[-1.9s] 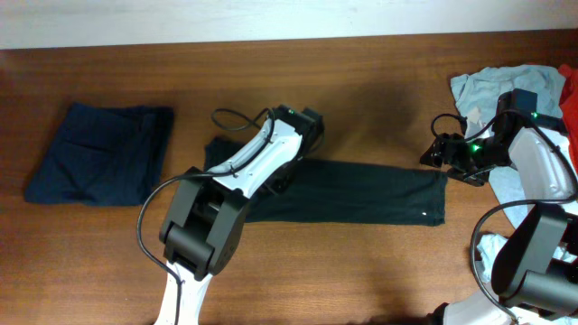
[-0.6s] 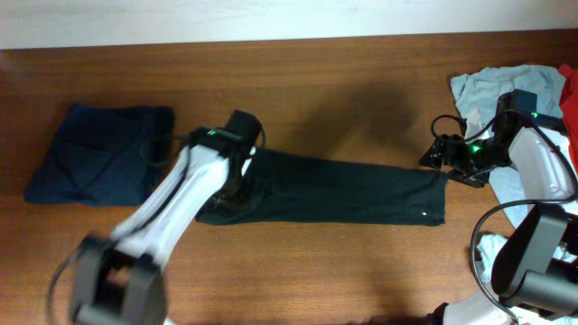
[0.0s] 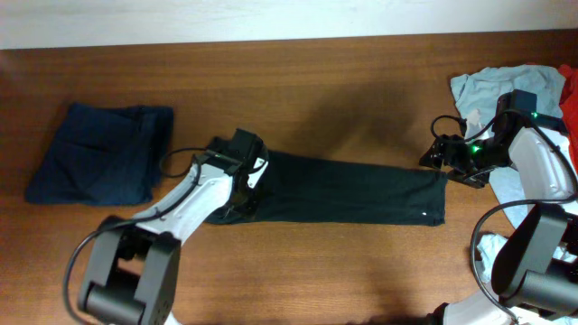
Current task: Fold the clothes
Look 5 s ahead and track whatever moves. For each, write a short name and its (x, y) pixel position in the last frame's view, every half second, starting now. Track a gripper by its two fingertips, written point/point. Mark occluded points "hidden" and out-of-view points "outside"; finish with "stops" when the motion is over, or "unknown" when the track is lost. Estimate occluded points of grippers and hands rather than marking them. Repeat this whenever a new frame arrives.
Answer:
robot's left gripper: (233, 200)/(251, 207) (233, 202)/(243, 207) (234, 196)/(238, 198) (233, 178)/(233, 178) (223, 191)/(223, 191) (216, 192)/(227, 198) (267, 190)/(275, 200) (257, 192)/(264, 200) (230, 185)/(235, 189) (247, 192)/(255, 198) (209, 130)/(238, 137)
robot's right gripper: (420, 162)/(446, 176) (420, 162)/(447, 176) (420, 162)/(447, 176) (420, 162)/(447, 176) (420, 162)/(447, 176) (420, 161)/(447, 175) (420, 161)/(447, 175) (420, 161)/(447, 175) (420, 162)/(447, 176) (429, 164)/(461, 179) (426, 187)/(451, 200)

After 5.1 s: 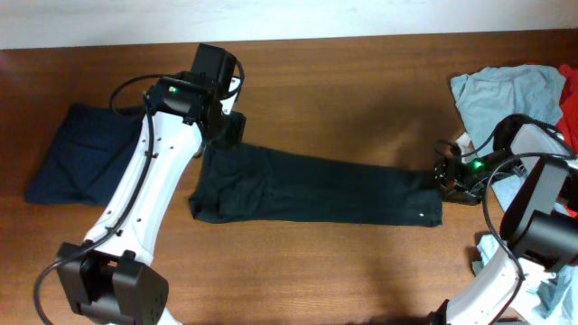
dark green t-shirt: (312, 188) (332, 184) (340, 182) (328, 182) (317, 182) (310, 182) (310, 182) (310, 182) (309, 185) (307, 189) (267, 179)
robot's left gripper: (206, 131)/(235, 137) (207, 135)/(236, 141) (207, 137)/(235, 143) (203, 140)/(232, 147) (202, 141)/(231, 148) (202, 138)/(233, 145) (201, 139)/(232, 146) (218, 181)/(250, 179) (240, 186)/(265, 181) (260, 199)/(260, 199) (217, 162)/(217, 162)
robot's right gripper: (420, 187)/(439, 199) (421, 199)/(421, 199) (444, 163)/(444, 163) (344, 157)/(345, 157) (312, 170)/(326, 169) (338, 167)/(339, 167) (286, 200)/(286, 200) (349, 157)/(360, 162) (359, 159)/(369, 164) stops

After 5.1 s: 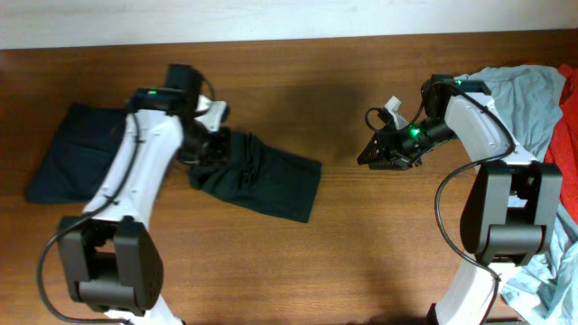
dark green t-shirt: (257, 176) (289, 184) (289, 184) (289, 183) stops
robot's left gripper: (227, 160)/(228, 160) (291, 178)/(291, 178) (298, 178)/(306, 181) (289, 158)/(303, 165) (245, 157)/(245, 157) (286, 155)/(286, 155) (278, 147)/(286, 149) (268, 138)/(275, 141) (243, 121)/(261, 127) (252, 201)/(252, 201) (249, 209)/(249, 209)
robot's right gripper: (359, 161)/(369, 166) (359, 161)/(369, 166) (359, 161)/(369, 166) (361, 163)/(372, 168) (361, 164)/(372, 168) (361, 163)/(373, 168) (361, 163)/(373, 168) (347, 172)/(359, 175) (338, 175)/(351, 177) (322, 144)/(332, 146) (280, 152)/(286, 151)

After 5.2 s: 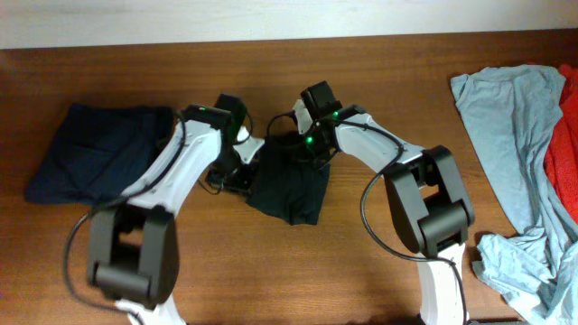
dark green t-shirt: (288, 179) (288, 179) (287, 178) (286, 178) (286, 178) (295, 177) (279, 154) (187, 113) (108, 128) (104, 140) (101, 148)
folded navy garment: (102, 156) (102, 156) (102, 156) (102, 156) (102, 156) (102, 156) (102, 156) (100, 157) (95, 160) (89, 165) (85, 168)
robot's left gripper: (250, 196)/(250, 196) (259, 193)/(259, 193) (253, 222)/(253, 222) (228, 176)/(261, 183) (230, 166)/(265, 166) (267, 185)/(291, 178) (275, 169)/(277, 168) (175, 109)/(178, 108) (78, 140)/(81, 138) (47, 168)/(64, 157) (77, 148)/(77, 148)
robot's right gripper: (284, 159)/(288, 159) (283, 159)/(286, 159) (285, 138)/(288, 137) (337, 132)/(346, 137) (358, 121)/(370, 122) (360, 125)/(372, 126) (361, 131)/(373, 132) (363, 133)/(375, 134) stops

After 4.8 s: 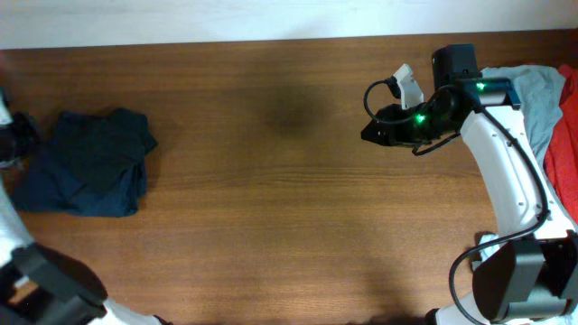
robot's left gripper: (37, 135)/(37, 135) (95, 167)/(95, 167) (87, 114)/(111, 114) (82, 154)/(148, 159) (82, 154)/(148, 159) (83, 155)/(148, 159) (83, 155)/(148, 159) (86, 158)/(151, 163) (165, 120)/(215, 141) (184, 199)/(229, 221) (184, 202)/(229, 223)
robot's right gripper: (363, 136)/(375, 137) (363, 139)/(376, 140) (387, 113)/(402, 109) (421, 183)/(477, 162) (439, 180)/(503, 161) (392, 228)/(436, 216) (389, 226)/(432, 213) stops

